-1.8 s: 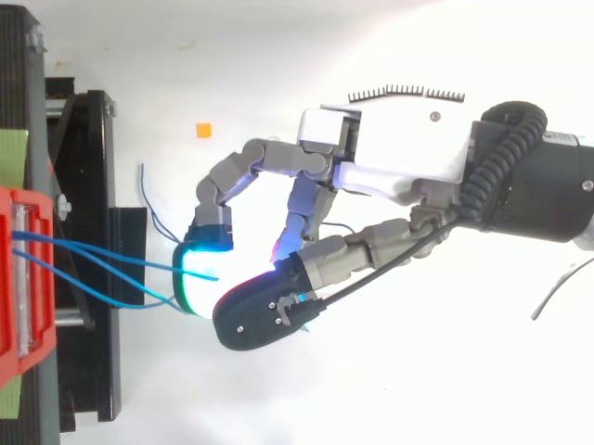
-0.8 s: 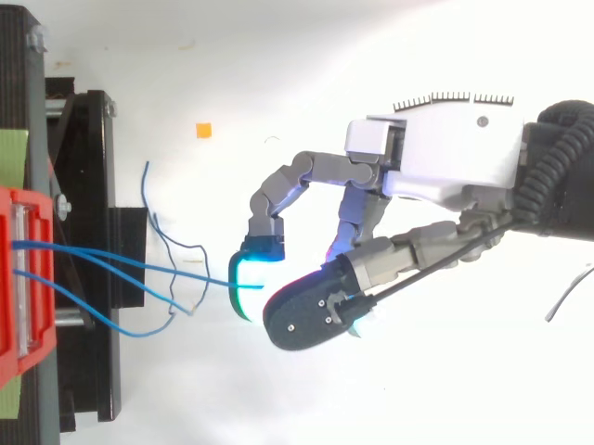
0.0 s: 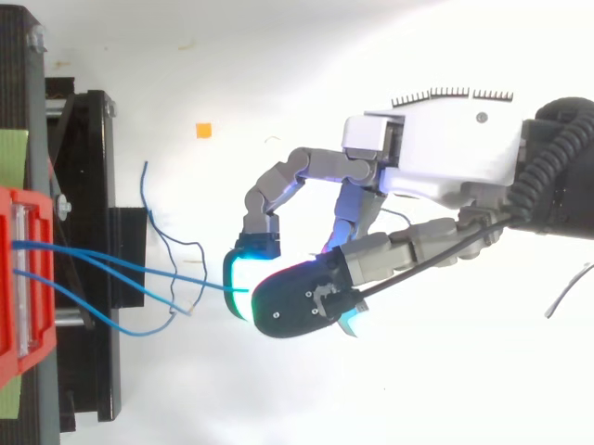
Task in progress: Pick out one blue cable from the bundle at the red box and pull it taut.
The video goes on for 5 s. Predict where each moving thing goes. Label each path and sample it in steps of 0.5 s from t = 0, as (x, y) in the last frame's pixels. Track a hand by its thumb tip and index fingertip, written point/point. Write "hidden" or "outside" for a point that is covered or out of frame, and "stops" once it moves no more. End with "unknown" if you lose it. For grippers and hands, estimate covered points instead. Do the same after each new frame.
blue cable: (143, 269) (142, 282) (141, 286) (141, 286) (141, 286) (141, 280) (141, 276) stops
robot hand: (259, 313)/(246, 319) (260, 325)/(242, 319) (260, 329)/(240, 316) (262, 329)/(238, 316) (263, 332)/(238, 322) (262, 334)/(236, 323) (262, 339)/(234, 323) (259, 342)/(231, 320) (257, 340)/(229, 318) stops

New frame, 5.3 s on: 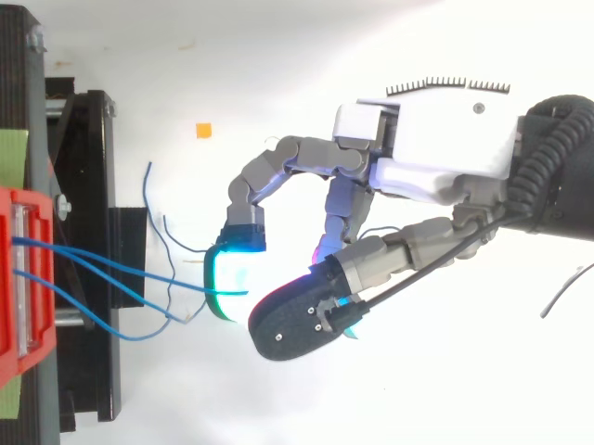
blue cable: (140, 273) (142, 272) (143, 272) (147, 271) (162, 267) (186, 258) (186, 238) (181, 234) (181, 244) stops
robot hand: (257, 338)/(230, 319) (260, 332)/(236, 315) (262, 326)/(242, 310) (271, 320)/(253, 307) (305, 313)/(286, 300) (361, 299)/(336, 287) (365, 285)/(334, 274) (357, 303)/(320, 284) (355, 313)/(317, 290) stops

